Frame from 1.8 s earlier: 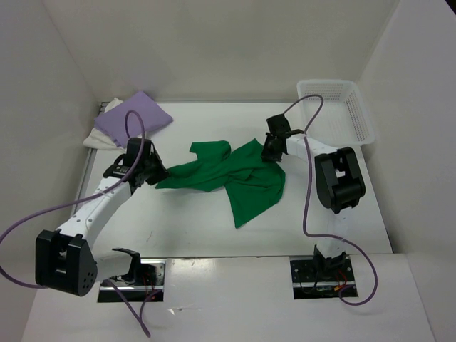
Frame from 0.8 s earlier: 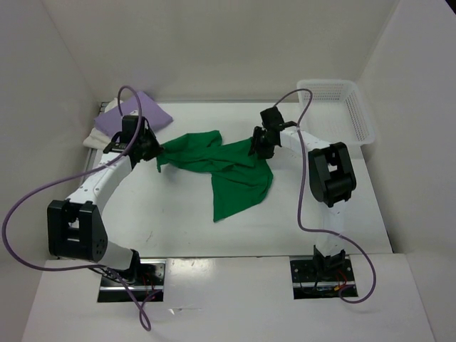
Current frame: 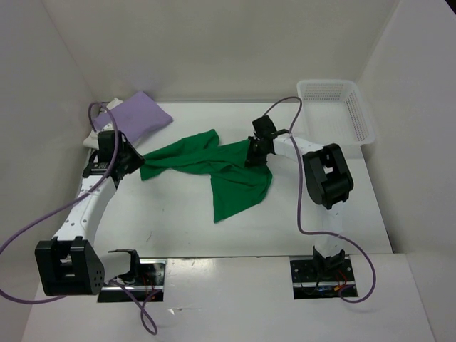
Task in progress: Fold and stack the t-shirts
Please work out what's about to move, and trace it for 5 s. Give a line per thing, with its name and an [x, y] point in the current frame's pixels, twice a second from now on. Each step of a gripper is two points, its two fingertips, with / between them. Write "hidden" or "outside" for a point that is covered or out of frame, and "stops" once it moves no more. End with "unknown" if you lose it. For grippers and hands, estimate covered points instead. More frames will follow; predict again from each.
green t-shirt: [222, 170] [223, 170] [228, 173] [229, 175] [229, 175] [224, 174] [209, 126] [194, 95] [219, 123] [223, 146] [224, 152]
robot's left gripper: [142, 160]/[144, 159] [134, 164]/[141, 158] [145, 181]/[152, 172] [155, 202]/[159, 194] [162, 191]/[165, 182] [153, 165]/[153, 165] [126, 84]/[126, 84] [110, 57]/[110, 57] [142, 168]/[142, 168] [143, 166]/[143, 166] [148, 159]/[148, 159]
robot's right gripper: [246, 165]/[246, 165] [253, 140]/[253, 140] [291, 175]/[291, 175] [288, 178]/[288, 178] [281, 181]/[281, 181] [280, 181]/[280, 181] [270, 74]/[270, 74] [295, 46]/[295, 46] [277, 198]/[287, 209] [268, 203]/[277, 209] [272, 191]/[277, 195]

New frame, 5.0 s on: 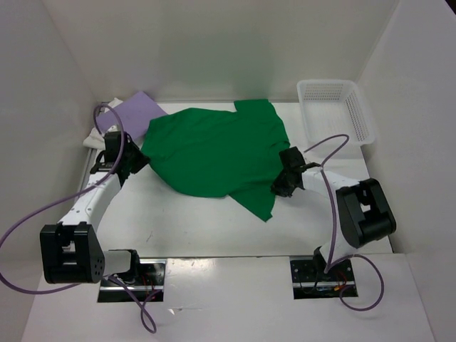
green t-shirt: [224, 152] [217, 146] [228, 165] [227, 161] stops
robot's left gripper: [148, 159]/[148, 159] [138, 127]/[138, 127] [136, 128]/[136, 128] [142, 135]/[142, 135] [145, 151]/[145, 151] [146, 152]/[146, 152] [141, 156]/[143, 155] [133, 165]/[142, 158] [132, 184]/[148, 169] [142, 178]/[142, 178] [139, 180]/[142, 176]
robot's right gripper: [273, 191]/[275, 193] [277, 146]/[277, 146] [286, 191]/[286, 191] [283, 165]/[288, 169] [271, 192]/[278, 197] [270, 200]/[274, 204] [273, 201]/[273, 201] stops

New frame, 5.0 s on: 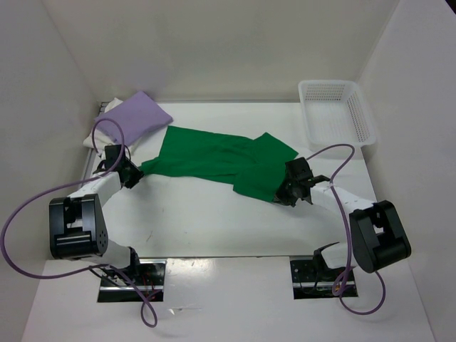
green t-shirt: [228, 161] [228, 161] [228, 161] [228, 161] [228, 160] [233, 146] [243, 124] [232, 125] [221, 76] [220, 101] [227, 152]
robot's left gripper: [138, 180]/[142, 176] [138, 178]/[143, 173] [137, 171]/[142, 166] [141, 166]/[141, 166] [138, 161]/[138, 161] [135, 119]/[135, 119] [98, 47]/[98, 47] [141, 90]/[141, 90] [119, 48]/[119, 48] [133, 104]/[133, 104] [142, 175]/[142, 175]
robot's right gripper: [274, 200]/[274, 200] [272, 199]/[272, 199] [271, 198]/[271, 198] [271, 198]/[271, 198] [273, 197]/[273, 197] [288, 124]/[288, 124] [371, 41]/[371, 41] [292, 57]/[292, 57] [309, 13]/[309, 13] [297, 118]/[297, 118] [298, 184]/[298, 184]

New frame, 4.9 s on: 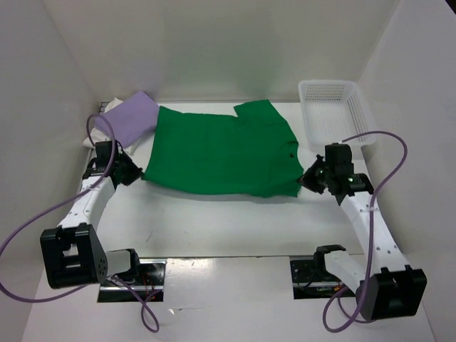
green t-shirt: [227, 151] [227, 155] [228, 149] [227, 146] [227, 144] [227, 144] [227, 144] [227, 145] [228, 146] [229, 151] [229, 168]
robot's left gripper: [142, 173]/[142, 173] [144, 180]/[144, 180] [147, 161]/[147, 161] [149, 157]/[149, 157] [144, 156]/[147, 153] [151, 174]/[151, 174] [150, 174]/[151, 172] [149, 176]/[153, 171] [152, 171]/[152, 171] [147, 184]/[147, 184] [146, 210]/[149, 204]
robot's right gripper: [298, 181]/[298, 181] [301, 195]/[301, 195] [296, 159]/[296, 159] [291, 140]/[291, 140] [290, 135]/[293, 138] [277, 164]/[277, 164] [279, 170]/[284, 174] [290, 178]/[298, 185] [298, 177]/[299, 178] [306, 190]/[306, 190] [303, 192]/[307, 197]

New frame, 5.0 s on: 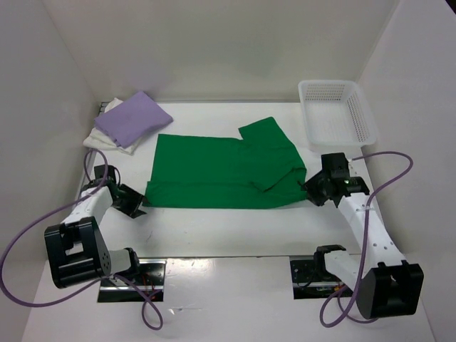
green t-shirt: [229, 170] [230, 171] [230, 171] [230, 171] [230, 171] [230, 171] [229, 172] [225, 177] [222, 185] stops
robot's left gripper: [145, 212]/[149, 204] [152, 179]/[152, 178] [193, 181]/[193, 181] [185, 194]/[185, 194] [177, 194]/[177, 194] [185, 186]/[185, 186] [204, 197]/[204, 197] [196, 212]/[196, 212] [175, 181]/[175, 181] [143, 171]/[143, 171] [136, 158]/[138, 156]
robot's right gripper: [303, 190]/[308, 197] [286, 183]/[286, 183] [274, 189]/[274, 189] [271, 188]/[271, 188] [263, 174]/[263, 174] [260, 163]/[260, 163] [239, 196]/[239, 196] [231, 207]/[231, 207] [225, 196]/[225, 196] [233, 186]/[234, 186] [234, 176]/[235, 176]

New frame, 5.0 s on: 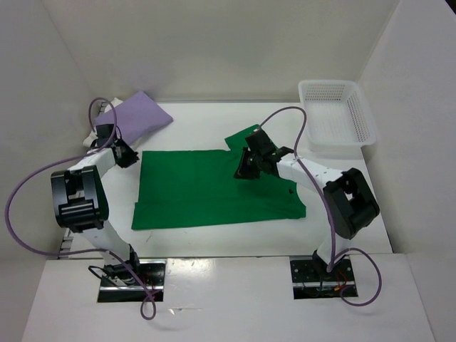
green t-shirt: [222, 185] [222, 185] [222, 185] [222, 185] [222, 185] [222, 185] [222, 185] [222, 185] [220, 186] [221, 191] [223, 196]
robot's left gripper: [137, 160]/[138, 158] [141, 153]/[145, 150] [141, 151]/[144, 149] [142, 151]/[142, 151] [144, 151]/[144, 151] [143, 148]/[143, 148] [144, 150]/[144, 150] [144, 150]/[144, 150] [143, 149]/[143, 149] [135, 157]/[135, 157] [133, 181]/[133, 181]
robot's right gripper: [235, 176]/[235, 177] [234, 178]/[234, 178] [233, 177]/[233, 178] [238, 147]/[238, 147] [256, 123]/[261, 125] [256, 121]/[262, 123] [258, 124]/[261, 125] [260, 125]/[260, 125] [278, 135]/[278, 135] [297, 164]/[297, 164] [295, 180]/[295, 180]

